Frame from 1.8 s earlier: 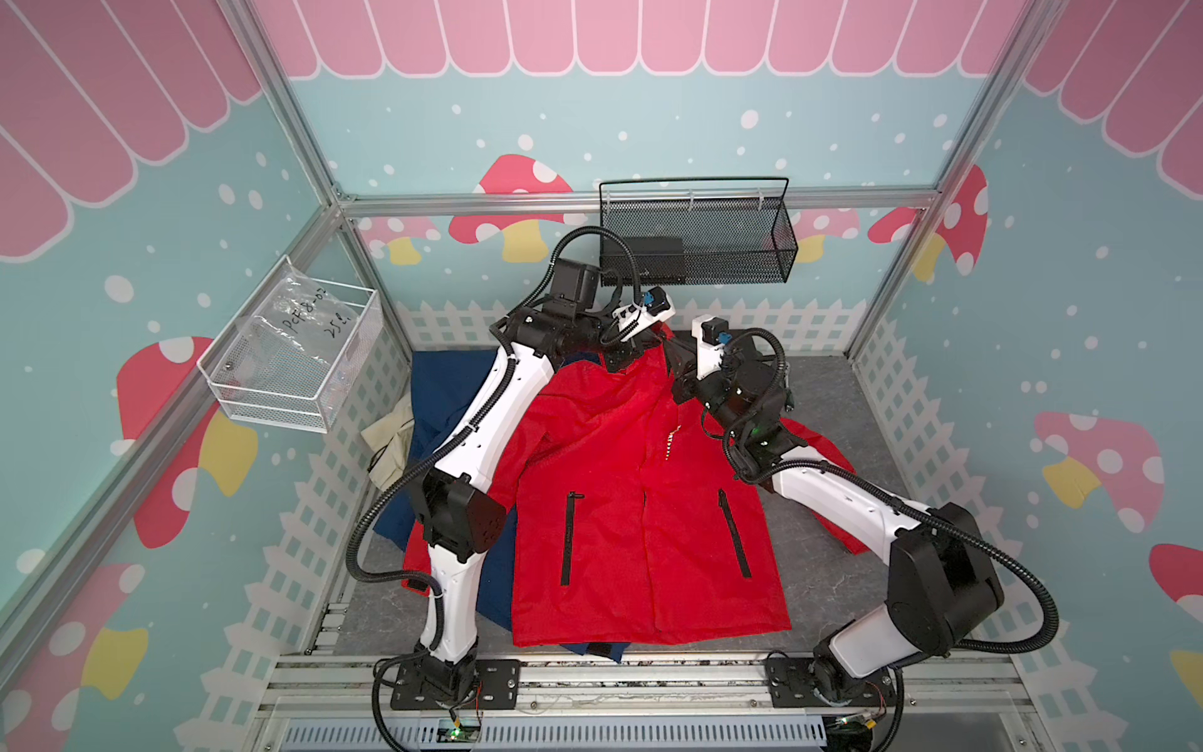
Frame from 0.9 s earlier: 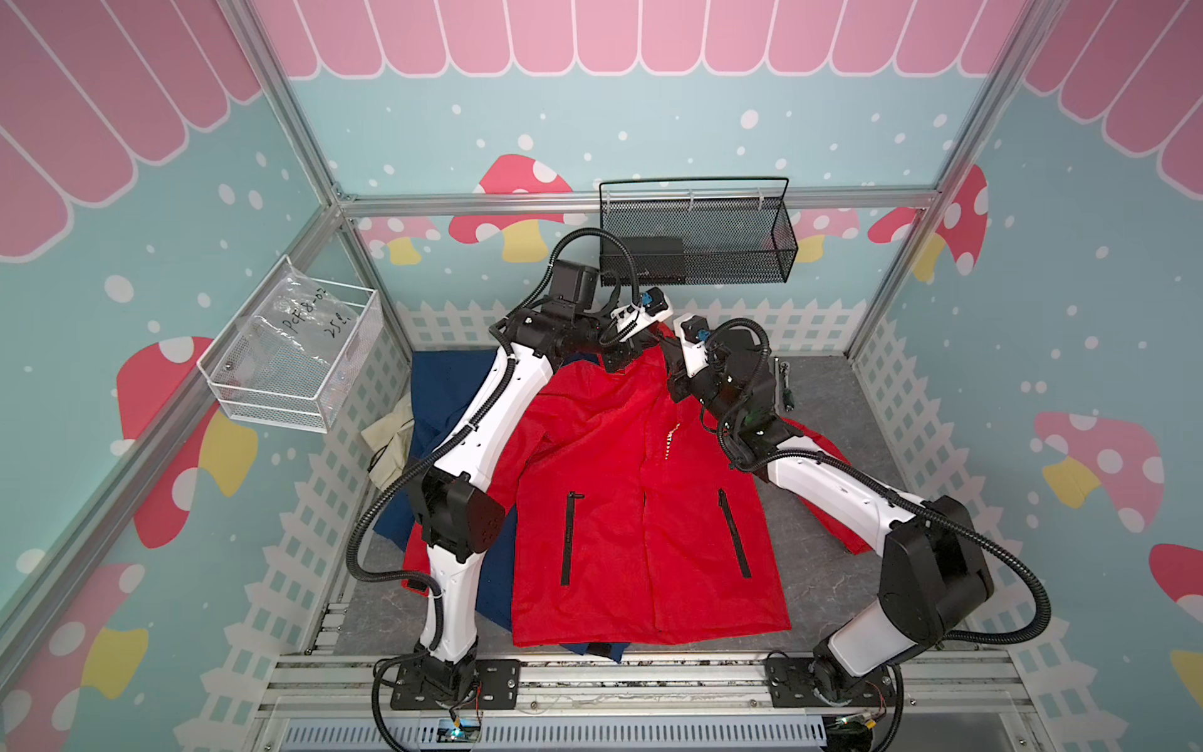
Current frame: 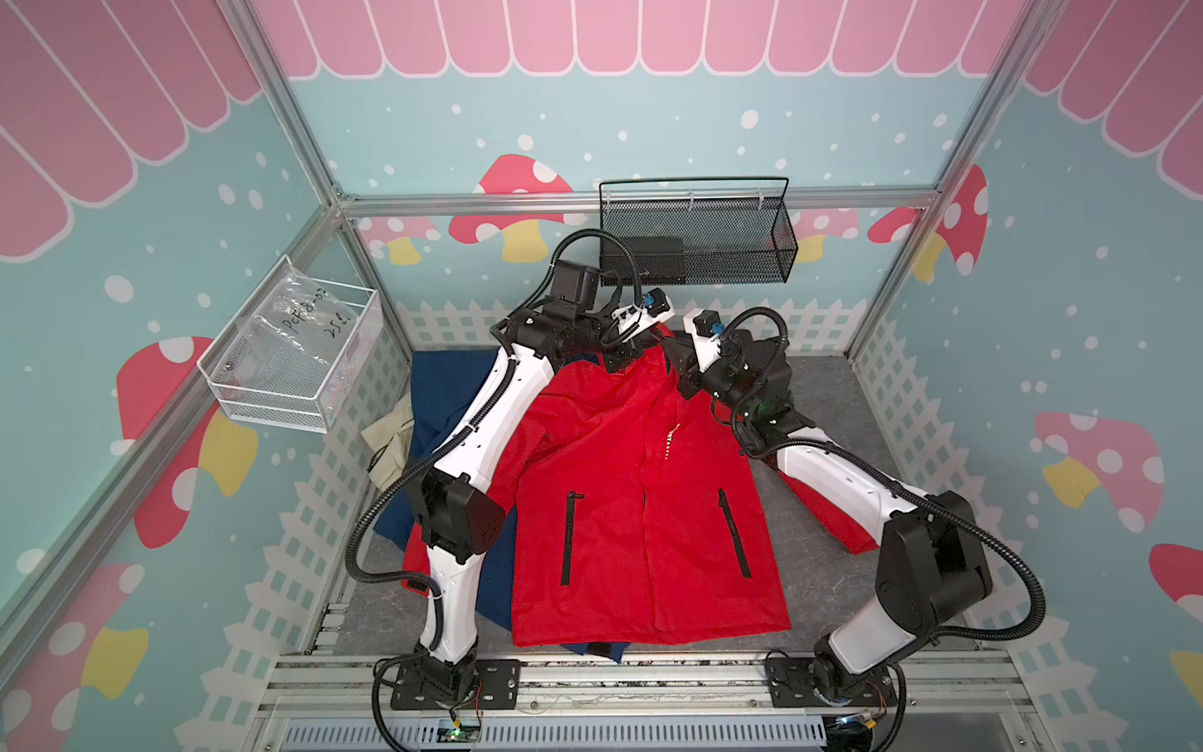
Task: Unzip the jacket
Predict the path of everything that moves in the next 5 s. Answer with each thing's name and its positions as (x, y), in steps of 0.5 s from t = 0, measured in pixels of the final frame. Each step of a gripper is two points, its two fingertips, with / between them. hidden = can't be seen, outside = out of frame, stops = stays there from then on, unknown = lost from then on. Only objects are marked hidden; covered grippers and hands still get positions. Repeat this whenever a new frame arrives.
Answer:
robot's left gripper: (656, 341)/(656, 342) (657, 341)/(657, 342) (657, 341)/(658, 342) (657, 339)/(658, 339) (661, 336)/(661, 337) (662, 338)/(662, 339) (660, 340)/(660, 340) (660, 343)/(660, 344) (632, 304)/(632, 305) (639, 312)/(639, 313) (657, 325)/(657, 326)
robot's right gripper: (662, 342)/(665, 340) (664, 341)/(667, 338) (664, 339)/(665, 339) (669, 339)/(669, 338) (674, 339)/(675, 339) (675, 343)/(676, 342) (674, 346)/(675, 346) (675, 352)/(676, 351) (686, 408)/(687, 407) (675, 392)/(689, 375) (664, 361)/(680, 349)

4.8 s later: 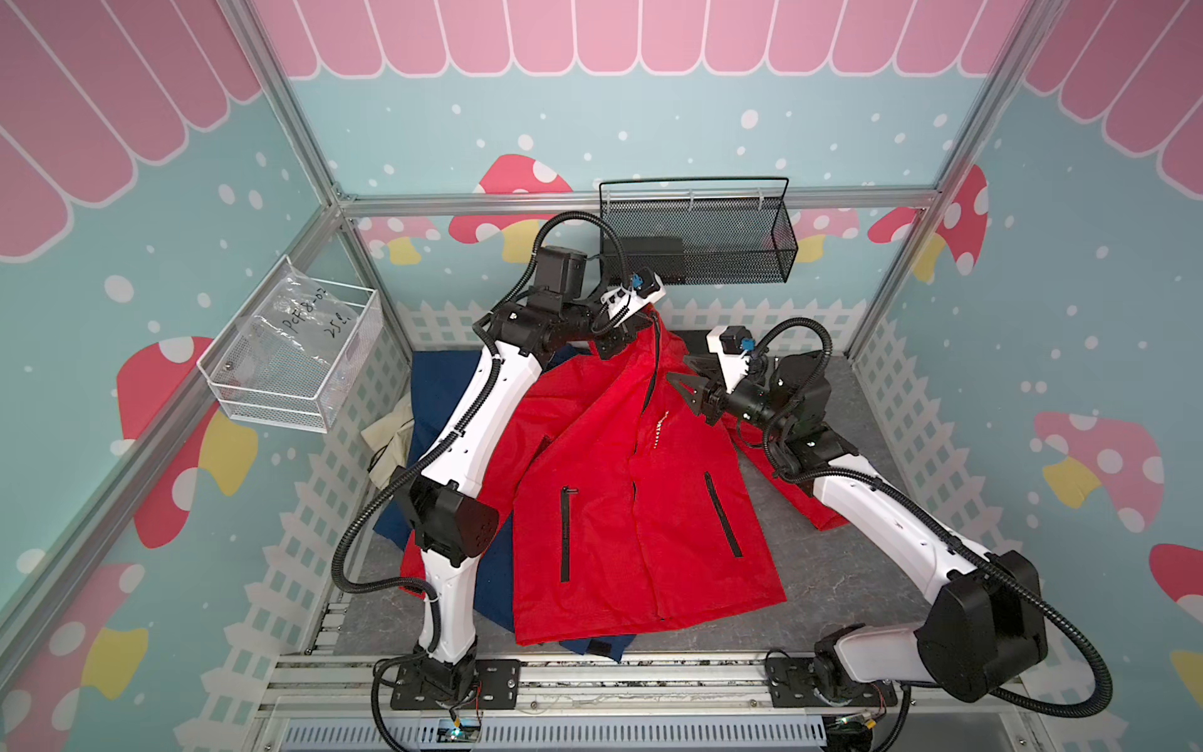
robot's left gripper: (649, 322)/(649, 323) (661, 327)/(662, 328) (661, 327)/(661, 328) (661, 327)/(661, 328) (660, 328)/(661, 329) (660, 328)/(660, 329) (658, 322)/(659, 323) (667, 314)/(667, 315) (667, 353)/(667, 354) stops
robot's right gripper: (667, 374)/(682, 359) (665, 352)/(676, 346) (668, 348)/(680, 343) (661, 344)/(675, 337) (671, 343)/(675, 341) (680, 341)/(682, 340) (685, 334)/(685, 334) (703, 323)/(704, 322) (696, 362)/(697, 362) (685, 369)/(694, 359) (667, 391)/(678, 373)

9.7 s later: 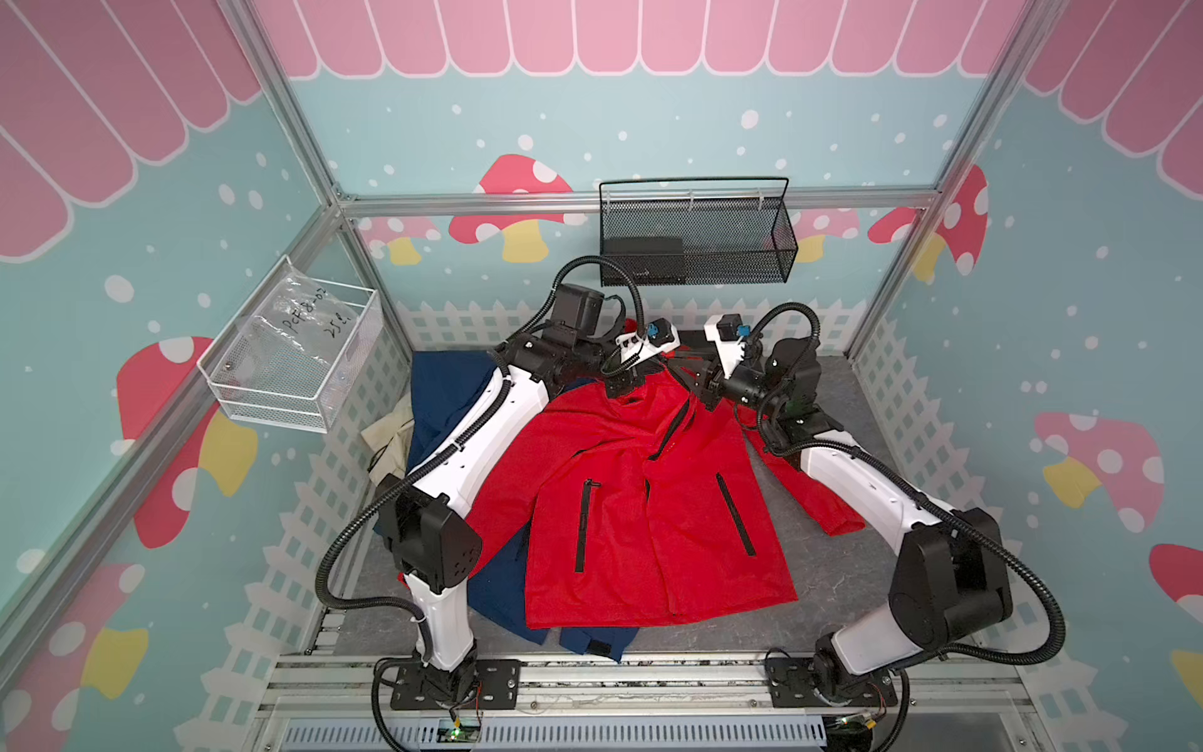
robot's left gripper: (662, 367)/(662, 368) (661, 367)/(661, 368) (658, 366)/(659, 367) (655, 363)/(656, 364) (655, 364)/(655, 365) (654, 364)/(654, 365) (651, 358)/(651, 359) (660, 353)/(660, 354) (660, 357)/(660, 358) (655, 360)/(656, 362) (641, 341)/(651, 365)

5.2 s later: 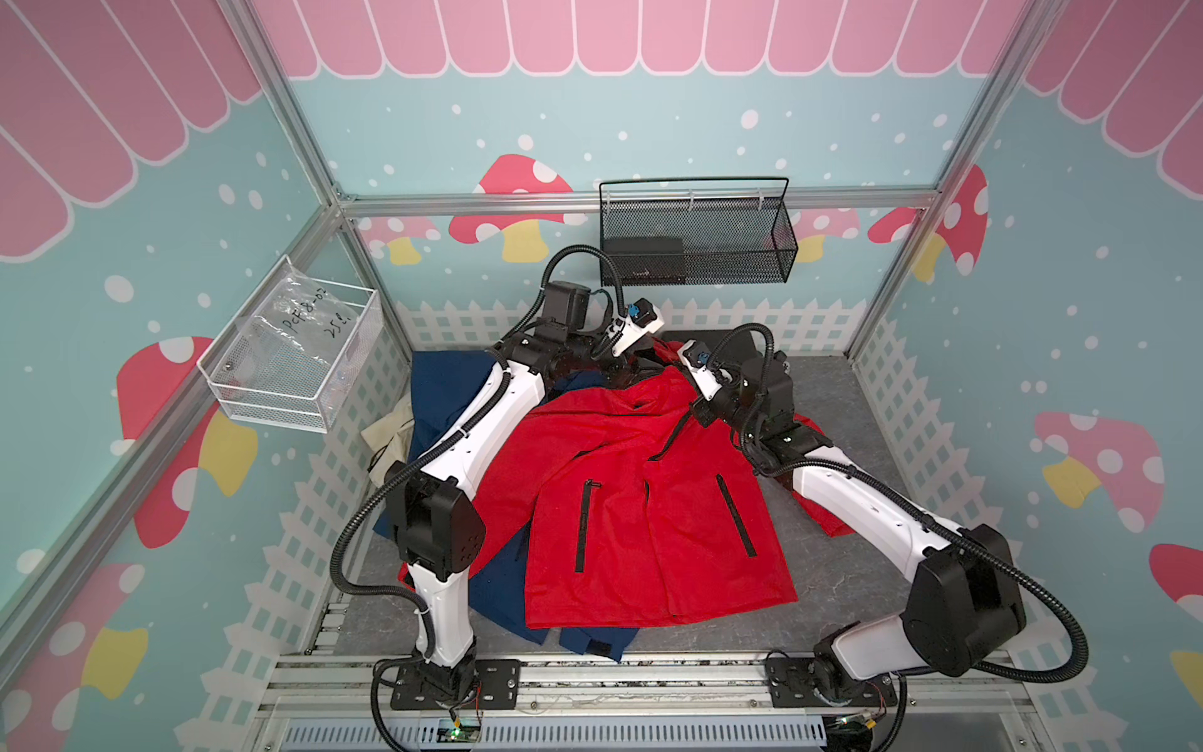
robot's left gripper: (652, 345)/(661, 369) (673, 364)/(678, 382) (666, 361)/(672, 377) (668, 364)/(668, 365) (663, 356)/(663, 356) (665, 349)/(666, 350) (660, 324)/(660, 325) (670, 350)/(670, 351) stops
robot's right gripper: (684, 372)/(685, 371) (684, 372)/(685, 372) (684, 372)/(685, 371) (685, 368)/(686, 367) (682, 365)/(682, 364) (686, 363)/(687, 362) (690, 337)/(691, 336) (696, 361)/(697, 360) (689, 365)/(692, 359) (689, 360)/(695, 352) (694, 354)/(695, 353)

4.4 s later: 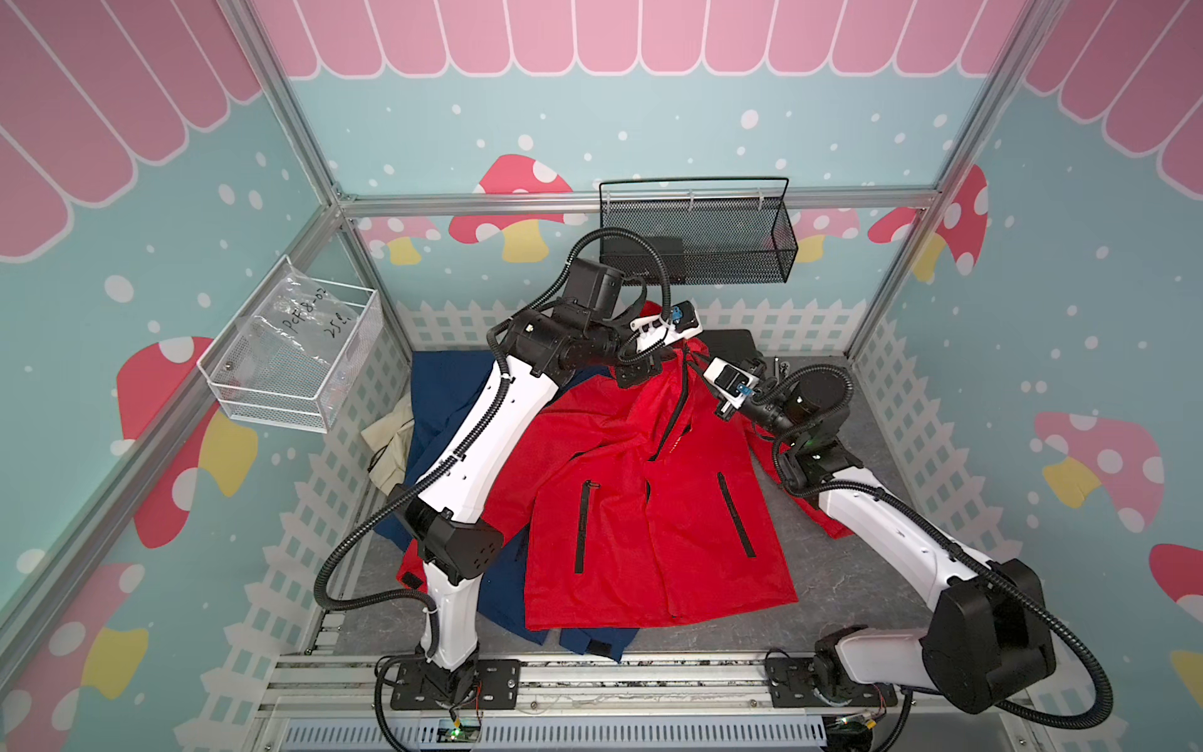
red jacket: (641, 483) (640, 482) (639, 481) (634, 477) (635, 451) (634, 434) (630, 446) (628, 453) (626, 453) (674, 440) (726, 444)
robot's left gripper: (673, 354)/(673, 355) (674, 355)/(674, 355) (676, 343)/(676, 344) (670, 301)/(671, 302) (628, 207)/(629, 208) (533, 188)/(534, 188) (524, 282)/(562, 291) (494, 417)/(531, 402) (524, 474)/(556, 455) (600, 415)/(601, 415) (770, 337)/(770, 337)
robot's right gripper: (688, 361)/(694, 353) (693, 354)/(694, 353) (692, 353)/(692, 352) (669, 390)/(669, 389) (674, 459)/(674, 458) (702, 543)/(702, 542) (714, 474)/(733, 447) (700, 431)/(727, 427) (669, 439)/(692, 440) (715, 384)/(715, 384) (817, 278)/(818, 278)

